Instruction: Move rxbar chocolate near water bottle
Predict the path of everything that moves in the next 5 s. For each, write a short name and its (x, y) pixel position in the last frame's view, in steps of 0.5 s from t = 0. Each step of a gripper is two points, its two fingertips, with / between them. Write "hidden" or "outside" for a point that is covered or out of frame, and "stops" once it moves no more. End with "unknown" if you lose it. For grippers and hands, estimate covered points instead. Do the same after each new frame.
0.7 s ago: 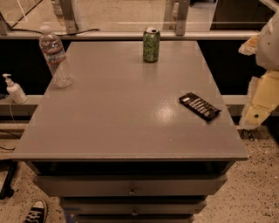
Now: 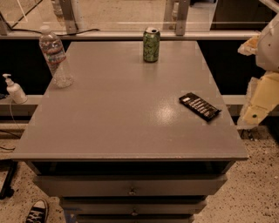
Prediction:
black rxbar chocolate bar: (200, 107) (200, 107) (200, 107) (200, 107) (200, 107) (199, 106) (195, 104) (183, 97) (177, 95) (168, 91) (146, 82)
robot gripper: (241, 127)/(239, 51) (224, 129)/(229, 62) (212, 129)/(222, 71) (204, 128)/(217, 80) (195, 126)/(213, 88) (194, 115)/(201, 100) (192, 110)/(196, 101) (180, 103)/(184, 94) (175, 100)/(179, 91) (166, 96)/(170, 88) (144, 88)/(148, 79)

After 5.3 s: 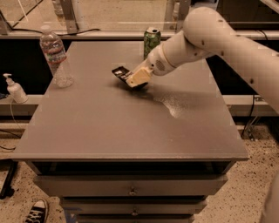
black rxbar chocolate bar: (130, 78) (109, 78) (96, 78) (90, 80) (92, 84) stops
robot gripper: (128, 84)/(132, 75) (107, 83)/(110, 74) (94, 83)/(97, 75) (90, 85)/(92, 76) (93, 89)/(95, 80) (94, 90)/(96, 80) (94, 90)/(96, 80) (95, 93)/(99, 79) (95, 101)/(103, 73) (108, 90)/(119, 63) (121, 79)/(134, 53)

